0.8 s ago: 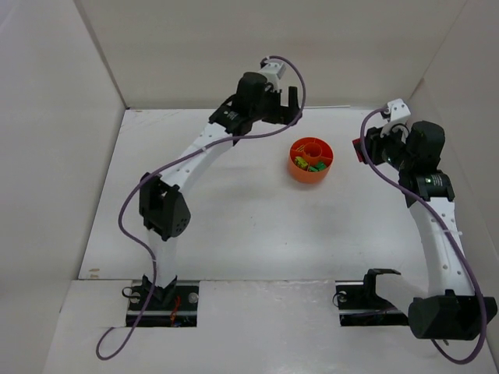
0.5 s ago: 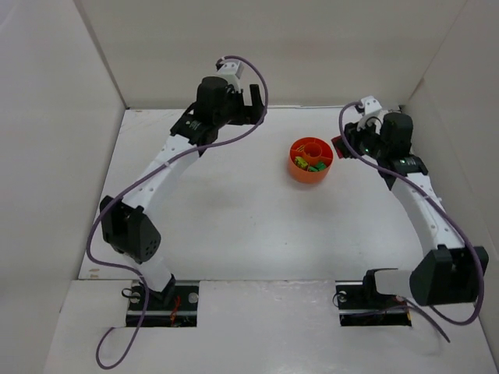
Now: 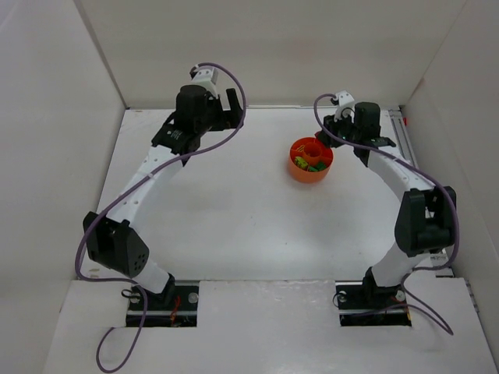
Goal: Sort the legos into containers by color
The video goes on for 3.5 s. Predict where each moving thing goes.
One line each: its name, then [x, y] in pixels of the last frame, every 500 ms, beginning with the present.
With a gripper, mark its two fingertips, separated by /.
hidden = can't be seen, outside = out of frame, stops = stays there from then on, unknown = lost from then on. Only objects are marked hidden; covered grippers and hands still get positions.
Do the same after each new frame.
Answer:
red lego brick: [321, 138] [317, 133] [313, 131] [310, 130] [314, 138] [318, 143] [320, 145] [323, 152]
robot's left gripper: [216, 114]/[244, 113] [203, 111]/[230, 108] [203, 111]/[230, 108] [203, 113]/[230, 109] [203, 112]/[228, 108] [204, 112]/[229, 108] stops
robot's right gripper: [317, 136]/[324, 133] [312, 131]/[319, 128] [311, 128]/[318, 125] [307, 127]/[313, 123] [310, 135]/[316, 131] [315, 138]/[322, 134] [315, 141]/[323, 138] [318, 140]/[328, 135]

